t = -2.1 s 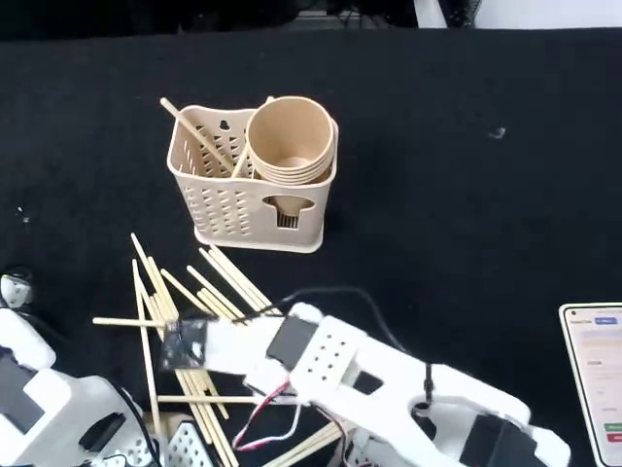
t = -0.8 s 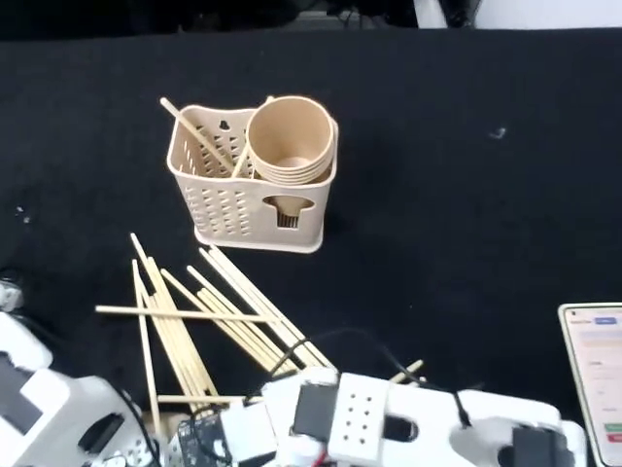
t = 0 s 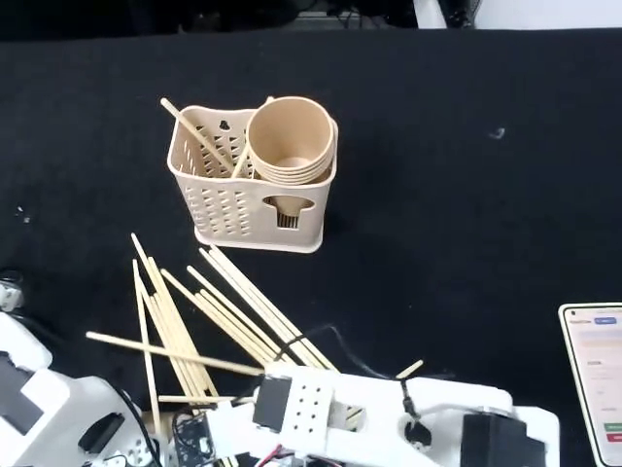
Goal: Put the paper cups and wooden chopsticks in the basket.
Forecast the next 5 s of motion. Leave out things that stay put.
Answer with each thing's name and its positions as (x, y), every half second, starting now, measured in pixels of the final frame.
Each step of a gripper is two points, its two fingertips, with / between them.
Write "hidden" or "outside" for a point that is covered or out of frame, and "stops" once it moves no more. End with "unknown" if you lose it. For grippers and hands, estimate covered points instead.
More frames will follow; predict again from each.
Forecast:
wooden chopstick: (177, 354) (179, 354) (179, 354) (179, 354) (175, 369) (192, 346) (206, 342) stops
wooden chopstick: (249, 400) (249, 400) (249, 400) (249, 399) (253, 396) (275, 365) (272, 356) (277, 361) (281, 367) (290, 370) (300, 374)
wooden chopstick: (274, 309) (274, 309) (274, 309) (274, 309) (272, 309) (274, 297) (272, 297) (272, 291) (271, 284) stops
wooden chopstick: (253, 327) (253, 327) (253, 327) (253, 327) (214, 363) (225, 305) (218, 300) stops
wooden chopstick: (268, 350) (268, 350) (268, 350) (268, 350) (194, 366) (258, 322) (260, 312) (260, 309) (260, 305) (264, 302) (269, 300)
wooden chopstick: (264, 354) (264, 354) (264, 354) (262, 355) (243, 373) (282, 331) (284, 351) stops
wooden chopstick: (271, 316) (271, 316) (270, 315) (259, 313) (272, 336) (316, 326) (305, 290) (307, 287) stops
wooden chopstick: (228, 330) (228, 330) (228, 330) (228, 330) (218, 347) stops
right gripper: (260, 401)/(264, 370) (270, 390)/(283, 352) (275, 384)/(288, 349) (277, 377)/(286, 358) (272, 381)/(277, 368) (309, 342)/(317, 321) (306, 336)/(323, 304) (296, 327)/(310, 299) (286, 318)/(298, 295) (292, 329)/(303, 302) (303, 345)/(314, 313)

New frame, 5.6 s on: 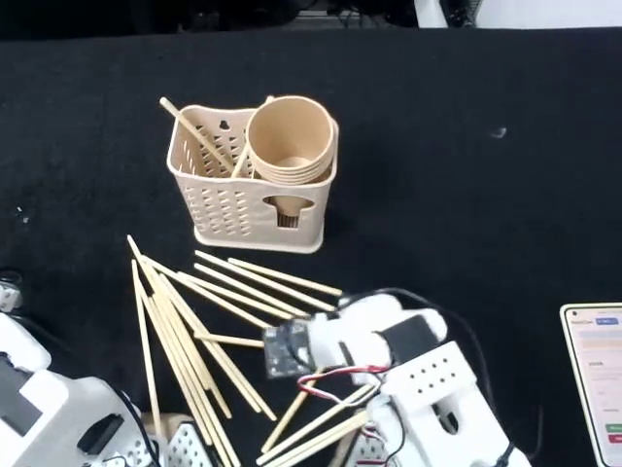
wooden chopstick: (206, 342) (203, 342) (181, 339) (119, 334) stops
wooden chopstick: (313, 377) (312, 376) (310, 360) (315, 312) (311, 300) (308, 295) (306, 289) (308, 292) (315, 307) (316, 298) (316, 289)
wooden chopstick: (271, 283) (271, 283) (271, 284) (271, 284) (272, 283) (278, 280) (284, 277) (290, 280) (296, 291) stops
wooden chopstick: (258, 305) (262, 309) (271, 318) stops
wooden chopstick: (218, 299) (229, 305) (252, 316) stops
wooden chopstick: (274, 297) (256, 300) (217, 308) (211, 311) stops
wooden chopstick: (309, 284) (309, 284) (309, 284) (309, 284) (309, 284) (309, 285) (309, 286) (315, 294) (330, 311) (332, 306) (333, 306)
wooden chopstick: (218, 347) (214, 343) (204, 330) (194, 313) stops
right gripper: (316, 365)/(326, 326) (304, 361)/(316, 325) (301, 343)/(310, 320) (306, 321)/(315, 303) (301, 310)/(317, 287) (307, 305)/(320, 286) (313, 299)/(324, 285) (314, 300)/(325, 287) (307, 311)/(321, 294) (299, 300)/(311, 286) (299, 296)/(316, 274)

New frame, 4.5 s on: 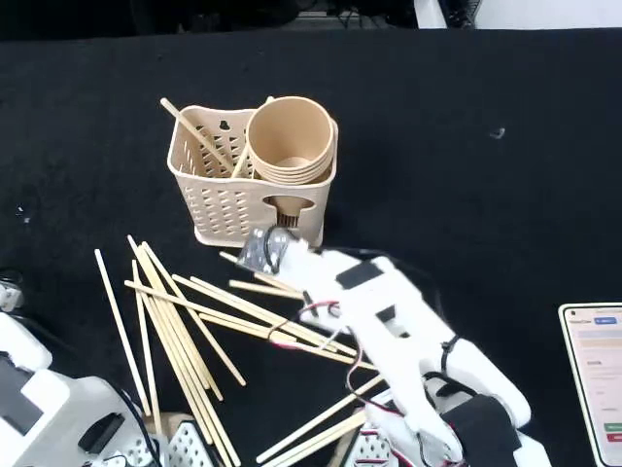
wooden chopstick: (316, 298) (316, 289) (311, 298) (309, 301) (310, 309) (280, 295) (229, 263) (209, 228) (209, 189) (209, 151) (211, 151)
wooden chopstick: (295, 290) (296, 286) (296, 287) (296, 289) (296, 300) (265, 286) (213, 253) (196, 216) (201, 176) (206, 136) (209, 139)
wooden chopstick: (332, 306) (333, 306) (333, 312) (336, 316) (346, 323) (344, 328) (331, 329) (325, 330) (324, 330) (323, 330) (317, 332)
right gripper: (299, 300)/(311, 286) (299, 296)/(316, 274) (299, 304)/(315, 282) (296, 304)/(309, 286) (289, 307)/(296, 294) (259, 292)/(265, 282) (216, 264)/(223, 254) (196, 222)/(208, 208) (191, 170)/(212, 150) (187, 119)/(216, 92) (228, 213)/(252, 184)
left gripper: (19, 342)/(34, 336) (19, 342)/(34, 336) (19, 342)/(34, 336) (19, 342)/(34, 336) (19, 342)/(34, 336) (21, 340)/(36, 334) (24, 337)/(39, 330) (28, 334)/(42, 328) (31, 331)/(46, 325) stops

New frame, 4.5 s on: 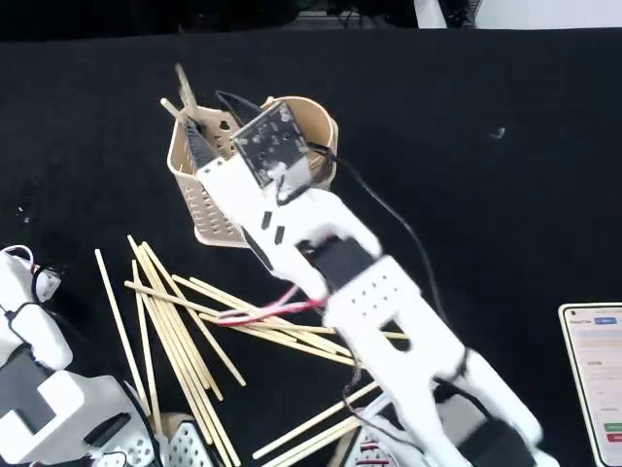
wooden chopstick: (273, 316) (273, 316) (273, 316) (273, 316) (271, 316) (257, 317) (249, 315) (263, 309) (270, 309) (268, 315) (266, 315)
wooden chopstick: (255, 313) (255, 313) (255, 313) (255, 313) (255, 313) (244, 313) (237, 313) (247, 313) stops
wooden chopstick: (211, 311) (211, 311) (211, 311) (211, 311) (211, 311) (213, 307) (225, 305) (247, 309) (260, 312) stops
wooden chopstick: (288, 341) (288, 341) (288, 341) (288, 341) (280, 346) (269, 360) (265, 371) stops
wooden chopstick: (323, 330) (317, 332) (311, 335) (306, 335) (293, 335) (284, 336) (282, 338) (283, 345) stops
right gripper: (187, 119)/(216, 92) (228, 213)/(252, 184) (270, 308)/(289, 276) (275, 332)/(293, 303) (252, 331)/(268, 302) (248, 333)/(259, 310) (255, 325)/(265, 308) (273, 321)/(288, 300) (271, 320)/(290, 294) (252, 321)/(270, 296) (251, 321)/(263, 301)

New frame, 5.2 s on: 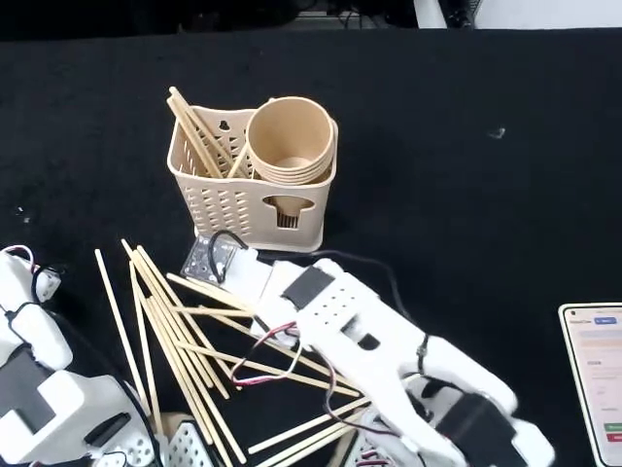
wooden chopstick: (265, 315) (236, 284) (206, 253) (171, 207) (158, 124) (185, 113) (211, 143) (216, 141) stops
wooden chopstick: (249, 310) (217, 278) (186, 245) (146, 195) (136, 109) (171, 109) (202, 152) stops
wooden chopstick: (259, 314) (232, 288) (205, 262) (218, 255) (229, 265) (226, 270) stops
wooden chopstick: (283, 349) (283, 349) (283, 349) (283, 349) (283, 349) (283, 349) (283, 349) (283, 349) (294, 346) (299, 338) (298, 331)
right gripper: (251, 321)/(260, 304) (225, 293)/(234, 278) (200, 266)/(208, 253) (169, 223)/(180, 213) (152, 137)/(166, 124) (160, 108)/(182, 87) (191, 180)/(217, 152) (244, 322)/(263, 293) (253, 342)/(271, 313) (259, 331)/(270, 310) (247, 318)/(260, 292)

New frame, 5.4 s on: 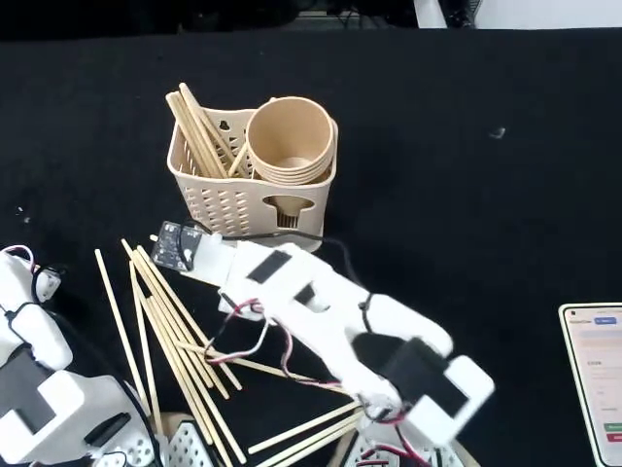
wooden chopstick: (226, 270) (238, 297) (255, 294) (255, 294) (250, 290) (222, 219) (197, 134) (185, 68) (209, 144) stops
wooden chopstick: (296, 326) (280, 317) (294, 320) (294, 320) (288, 313) (245, 235) (210, 154) (194, 99) (230, 146) (226, 147) (224, 148)
right gripper: (233, 306)/(251, 274) (241, 306)/(248, 294) (258, 316)/(270, 290) (241, 315)/(255, 287) (234, 302)/(241, 285) (215, 231)/(225, 218) (194, 147)/(208, 134) (177, 82)/(192, 68) (220, 226)/(255, 190) (239, 319)/(261, 287) (251, 375)/(264, 345)

